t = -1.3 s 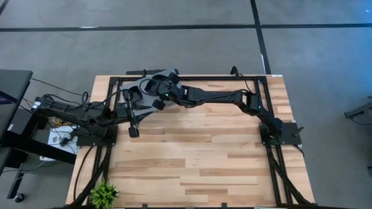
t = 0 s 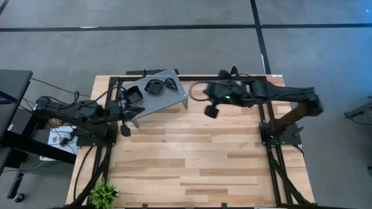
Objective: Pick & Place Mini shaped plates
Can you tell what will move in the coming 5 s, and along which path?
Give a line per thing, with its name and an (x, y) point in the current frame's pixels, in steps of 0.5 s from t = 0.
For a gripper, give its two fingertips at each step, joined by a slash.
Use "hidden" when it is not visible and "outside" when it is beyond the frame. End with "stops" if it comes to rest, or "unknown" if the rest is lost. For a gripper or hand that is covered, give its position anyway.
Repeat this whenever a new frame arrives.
robot's left gripper: (146, 109)/(146, 109) (135, 114)/(135, 114) (138, 118)/(138, 118) (141, 120)/(141, 120) stops
robot's right gripper: (201, 92)/(201, 91) (224, 100)/(225, 100) (234, 114)/(234, 114) (235, 123)/(235, 122) (234, 125)/(234, 124) stops

